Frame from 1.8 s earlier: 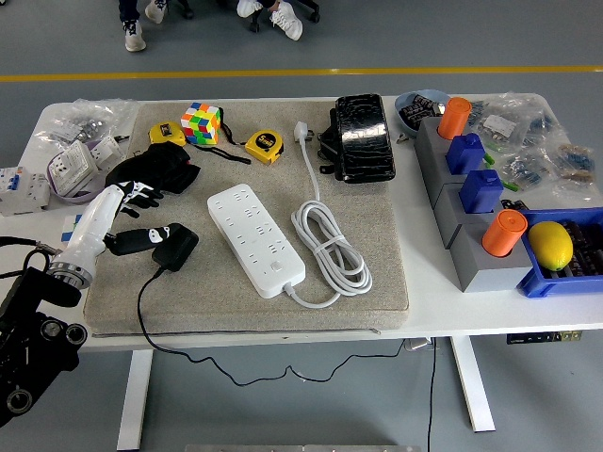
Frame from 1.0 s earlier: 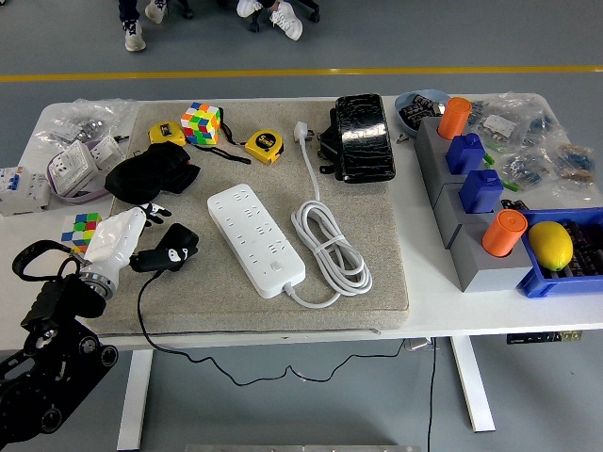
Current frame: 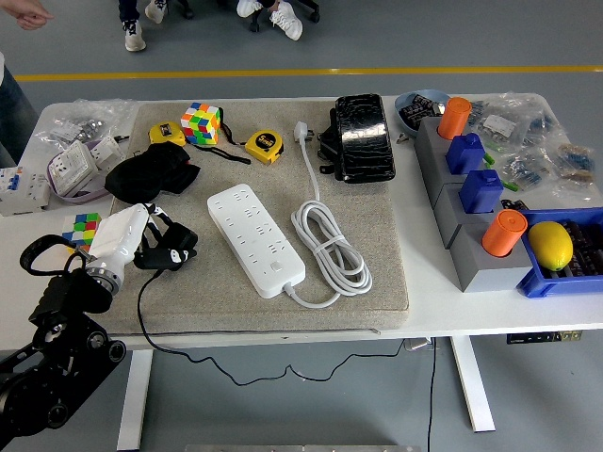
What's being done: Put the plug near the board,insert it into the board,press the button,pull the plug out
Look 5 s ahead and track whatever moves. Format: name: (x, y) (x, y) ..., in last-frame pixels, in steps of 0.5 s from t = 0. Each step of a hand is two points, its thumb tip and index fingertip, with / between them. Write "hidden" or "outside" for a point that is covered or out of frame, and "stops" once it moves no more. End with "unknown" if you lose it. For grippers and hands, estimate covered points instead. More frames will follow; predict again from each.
black power adapter plug: (176, 246) (196, 228) (227, 229) (228, 237) (222, 241) (220, 243) (221, 243) (222, 243) (222, 243) (225, 241) (229, 240)
white and black robot hand: (195, 253)/(174, 227) (212, 238)/(196, 207) (241, 242)/(230, 209) (241, 249)/(232, 215) (235, 253)/(227, 219) (233, 255)/(224, 221) (239, 249)/(227, 211) (234, 254)/(223, 210) (236, 261)/(229, 221) (250, 260)/(241, 223) (265, 257)/(252, 218)
human hand: (44, 21)/(52, 16) (162, 124)/(191, 137) (200, 167)/(239, 183) (201, 163)/(242, 184) (201, 162)/(242, 184) (201, 162)/(243, 184) (202, 161)/(243, 185) (202, 161)/(243, 184) (202, 161)/(243, 184) (205, 163)/(244, 185) (213, 167)/(249, 188)

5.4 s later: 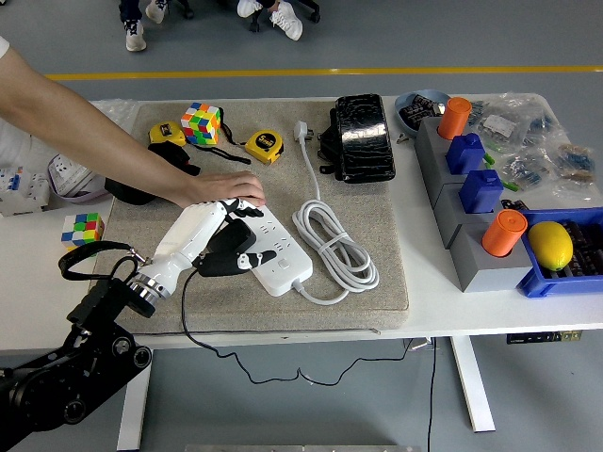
white and black robot hand: (275, 254)/(263, 214) (280, 254)/(268, 214) (276, 262)/(263, 221) (271, 270)/(259, 228) (280, 262)/(268, 221) (296, 272)/(285, 233) (307, 293)/(303, 252) (282, 313)/(300, 257) (269, 316)/(289, 263) (266, 316)/(285, 263) (278, 289)/(285, 248)

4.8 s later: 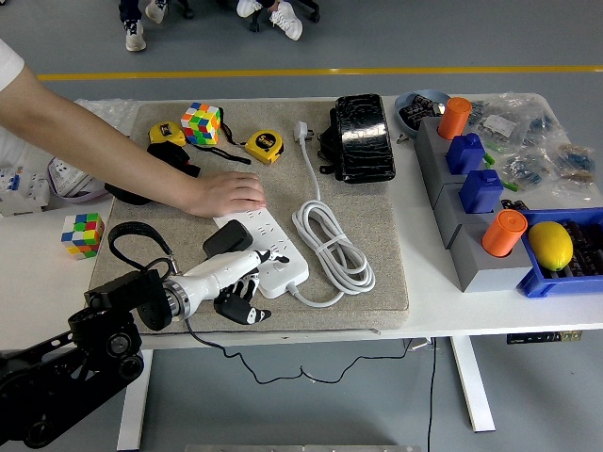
white and black robot hand: (270, 314)/(288, 260) (289, 252)/(281, 230) (266, 228)/(253, 213) (267, 236)/(258, 217) (277, 282)/(284, 246) (277, 305)/(292, 263) (272, 307)/(287, 266) (268, 308)/(285, 267) (268, 310)/(286, 268) stops
human hand: (229, 176)/(263, 189) (229, 176)/(265, 190) (195, 167)/(236, 187) stops

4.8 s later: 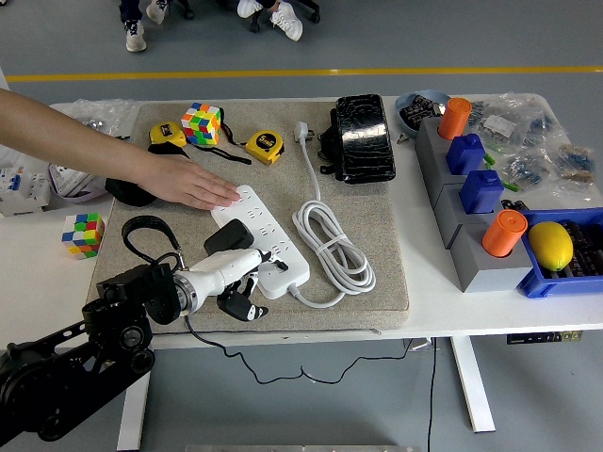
black power adapter plug: (228, 241) (228, 241) (228, 241) (228, 241) (228, 241) (229, 241) (234, 232) (207, 234) (197, 243) (196, 249) (196, 250)
white and black robot hand: (268, 311)/(287, 268) (277, 305)/(293, 265) (274, 250)/(275, 218) (263, 241)/(250, 204) (256, 253)/(239, 213) (246, 253)/(237, 221) (251, 244)/(243, 208) (224, 245)/(215, 211) (213, 252)/(205, 219) (210, 256)/(205, 218) (181, 218)/(169, 183)
human hand: (194, 165)/(236, 188) (193, 165)/(236, 188) (194, 165)/(236, 188) (195, 166)/(237, 188) (195, 166)/(237, 188) (195, 166)/(237, 188) (196, 166)/(238, 188) (194, 165)/(235, 188) outside (36, 34)/(30, 43) outside

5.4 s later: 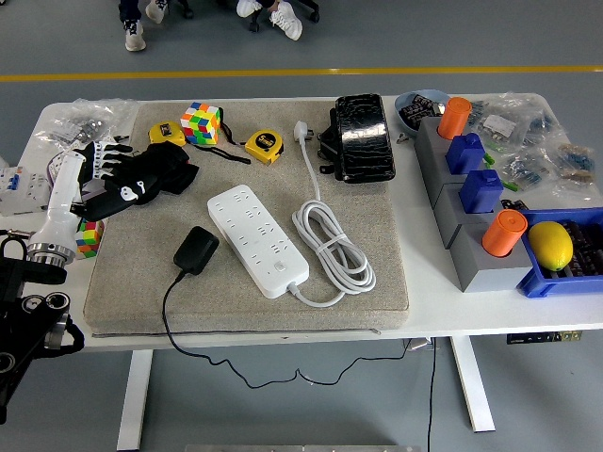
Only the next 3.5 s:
white and black robot hand: (154, 179)/(132, 149) (119, 141)/(101, 119) (109, 148)/(92, 125) (112, 160)/(96, 137) (115, 160)/(99, 139) (114, 158)/(98, 137) (113, 159)/(98, 137) (109, 156)/(94, 135)

